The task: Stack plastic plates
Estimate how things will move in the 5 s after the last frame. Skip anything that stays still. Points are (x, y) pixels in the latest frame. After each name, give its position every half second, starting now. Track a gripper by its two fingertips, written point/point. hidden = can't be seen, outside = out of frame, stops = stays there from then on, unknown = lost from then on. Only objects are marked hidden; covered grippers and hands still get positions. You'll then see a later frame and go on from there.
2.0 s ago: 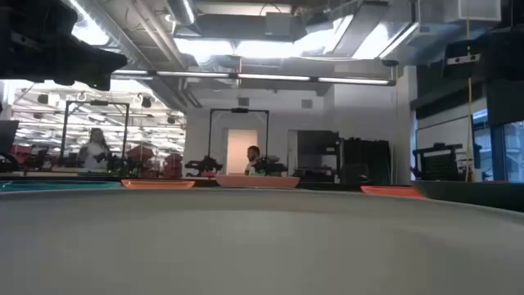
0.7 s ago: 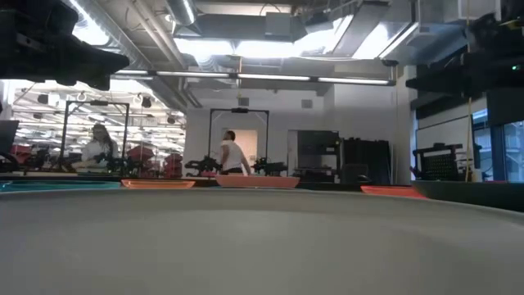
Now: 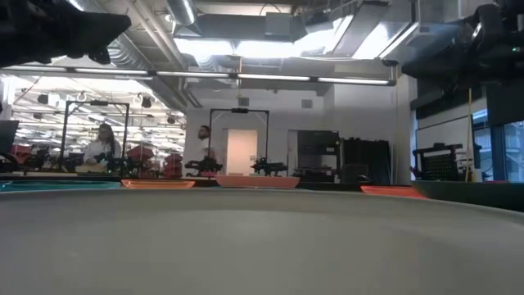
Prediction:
dark green plate: (479, 195) (479, 195) (479, 195) (479, 195) (479, 195) (479, 195) (477, 195) (436, 166) (355, 95) (330, 84) (304, 116)
robot's left gripper: (129, 22)/(129, 22) (155, 22)/(155, 22) (171, 17)/(171, 17) (169, 13)/(169, 13) (174, 26)/(174, 26) (176, 30)/(176, 30) (177, 24)/(177, 24) (177, 23)/(177, 23) (177, 23)/(177, 23) (175, 9)/(175, 9) (175, 9)/(175, 9)
robot's right gripper: (405, 65)/(405, 66) (364, 70)/(364, 70) (373, 85)/(373, 85) (410, 115)/(407, 120) (490, 145)/(481, 153) (497, 178)/(485, 177) (487, 195)/(483, 192) (450, 153)/(450, 153) (405, 13)/(404, 13) outside outside

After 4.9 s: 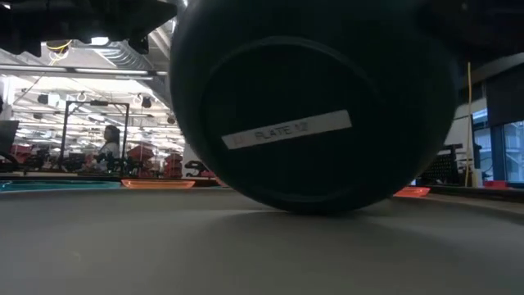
dark green plate: (314, 94) (266, 201) (262, 203) (242, 210) (221, 217) (210, 221) (212, 219) stops
opaque pink plate: (257, 181) hidden hidden hidden hidden hidden hidden hidden hidden hidden (244, 137)
robot's left gripper: (175, 9)/(175, 9) (175, 9)/(175, 9) (176, 11)/(176, 11) (210, 61)/(210, 61) (240, 129)/(240, 129) (240, 155)/(242, 156) (250, 183)/(250, 187) (250, 174)/(250, 177) (242, 180)/(242, 183) (242, 183)/(242, 184) (243, 142)/(243, 142)
robot's right gripper: outside outside/(394, 10) (391, 13)/(363, 36) (350, 80)/(340, 83) (324, 112)/(320, 114) (318, 113)/(316, 115) (316, 115)/(316, 114) (316, 115)/(317, 114) (316, 114)/(316, 114) (316, 114)/(316, 114) (323, 63)/(320, 66)

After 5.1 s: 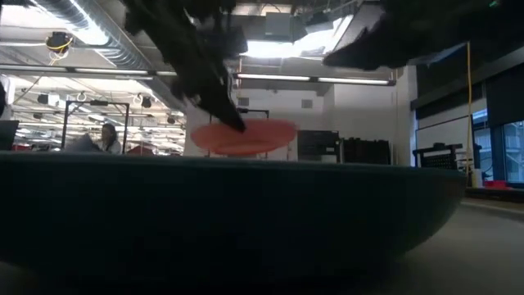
dark green plate: (215, 218) (215, 218) (223, 211) (232, 205) stops
opaque pink plate: (244, 137) (228, 80) (230, 107) (232, 134) (229, 162) stops
robot's left gripper: (243, 125)/(243, 125) (183, 37)/(183, 37) outside (99, 50)/(75, 41) (97, 87)/(53, 70) (208, 90)/(202, 89) (194, 113)/(190, 114) (178, 91)/(174, 87) stops
robot's right gripper: (331, 49)/(327, 53) outside outside outside outside (345, 32)/(342, 40) (309, 138)/(314, 143) (304, 181)/(312, 186) (300, 184)/(310, 191) (297, 196)/(300, 198) (296, 188)/(296, 188)

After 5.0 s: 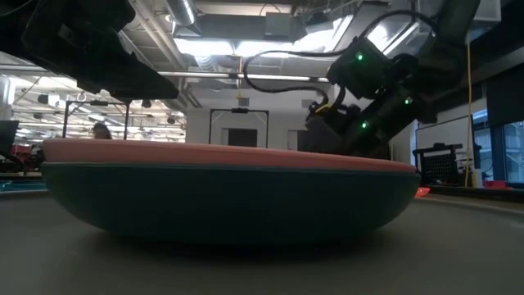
translucent teal plate: hidden (305, 153) (303, 102) hidden hidden hidden hidden hidden hidden hidden hidden
robot's right gripper: (296, 188)/(296, 188) (314, 137)/(314, 137) (327, 81)/(327, 81) (295, 67)/(295, 67) (262, 98)/(262, 98) (275, 81)/(273, 97) (336, 94)/(338, 96) (374, 140)/(378, 134) (388, 171)/(394, 165) (383, 189)/(390, 184) (384, 192)/(384, 192)

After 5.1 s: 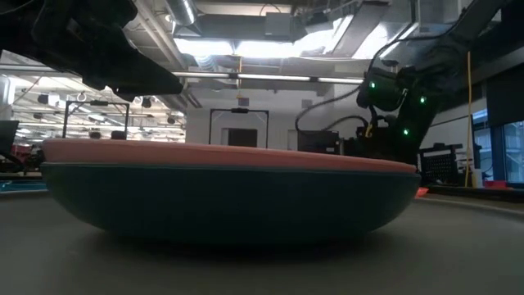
translucent red plate: (390, 191) (347, 149) (305, 107) (297, 64) (281, 82) hidden hidden hidden hidden hidden hidden
robot's left gripper: (181, 87)/(177, 82) (181, 87)/(177, 82) (181, 87)/(177, 82) (181, 88)/(177, 83) (181, 87)/(177, 82) (181, 87)/(177, 82) (180, 89)/(177, 84) (195, 101)/(195, 98) (168, 154)/(169, 156) (163, 183)/(165, 187) (164, 188)/(164, 189)
robot's right gripper: (380, 190)/(381, 189) (340, 146)/(340, 146) (327, 62)/(327, 62) outside (346, 8)/(346, 8) (357, 32)/(329, 55) (410, 1)/(374, 34) (449, 136)/(432, 136) (423, 157)/(415, 154) stops

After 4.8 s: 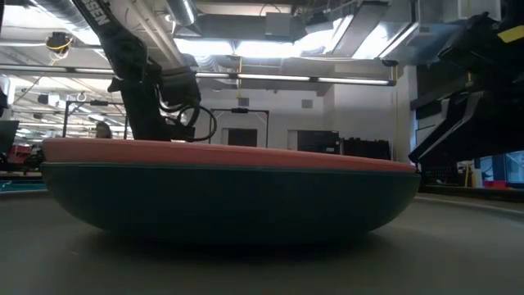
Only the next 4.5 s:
translucent orange plate: hidden hidden (213, 131) (230, 53) hidden hidden hidden hidden hidden hidden
translucent teal plate: (59, 186) (59, 186) (59, 186) (59, 186) (59, 186) (59, 186) (59, 186) (53, 180) (44, 166) (49, 182)
robot's left gripper: (163, 186)/(165, 190) (171, 181)/(171, 181) (202, 112)/(202, 112) outside (175, 28)/(167, 22) (119, 7)/outside (96, 119)/(91, 119) (71, 176)/(69, 180) (74, 190)/(71, 193) (90, 174)/(88, 175)

